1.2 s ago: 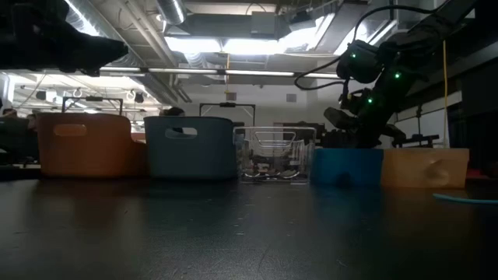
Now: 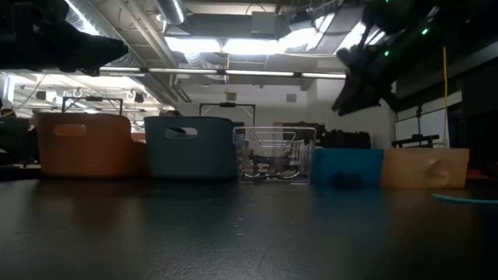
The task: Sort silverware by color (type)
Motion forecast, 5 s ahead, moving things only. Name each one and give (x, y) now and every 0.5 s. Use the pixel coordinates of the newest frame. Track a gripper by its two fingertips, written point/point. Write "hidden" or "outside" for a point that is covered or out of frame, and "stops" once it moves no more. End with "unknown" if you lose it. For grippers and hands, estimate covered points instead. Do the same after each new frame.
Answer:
blue plastic utensil: (478, 201) (478, 201) (478, 201) (477, 201) (462, 187) (425, 151) (389, 115) (361, 115) (342, 122) hidden hidden
robot's right gripper: (332, 114)/(337, 118) (372, 82)/(373, 93) outside outside outside outside (435, 152)/(435, 152) (357, 99)/(357, 99) (340, 131)/(340, 131) (339, 148)/(339, 148) (335, 149)/(339, 150)

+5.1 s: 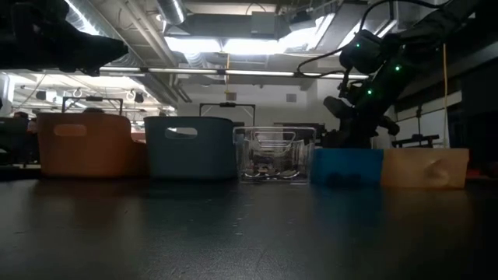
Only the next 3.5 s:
robot's right gripper: (334, 148)/(339, 150) (341, 109)/(342, 109) (370, 86)/(370, 86) (401, 44)/(401, 44) (401, 57)/(401, 57) (389, 76)/(389, 77) stops

